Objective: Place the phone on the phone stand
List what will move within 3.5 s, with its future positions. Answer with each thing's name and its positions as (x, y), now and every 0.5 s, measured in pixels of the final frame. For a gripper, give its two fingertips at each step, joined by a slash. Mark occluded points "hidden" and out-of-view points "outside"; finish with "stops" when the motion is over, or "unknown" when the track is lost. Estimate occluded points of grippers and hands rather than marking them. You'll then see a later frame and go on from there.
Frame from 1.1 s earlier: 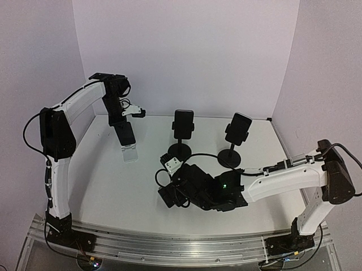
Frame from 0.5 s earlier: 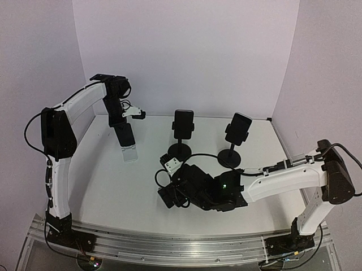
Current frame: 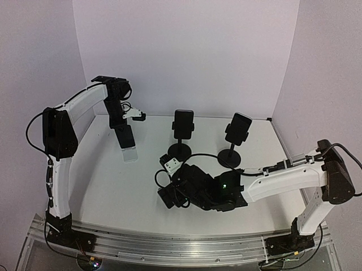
robot's left gripper: (123, 132)/(123, 133) (123, 132)/(123, 133) (124, 126)/(125, 131) (123, 120)/(124, 128) (124, 115)/(127, 131) (116, 89)/(126, 106) (77, 106)/(96, 107) (70, 146)/(90, 142)
robot's right gripper: (160, 190)/(182, 174) (159, 191)/(181, 175) (158, 193)/(179, 177) (157, 195)/(178, 178) (156, 194)/(177, 177) (152, 143)/(178, 132) (263, 75)/(283, 83) (279, 146)/(296, 152)

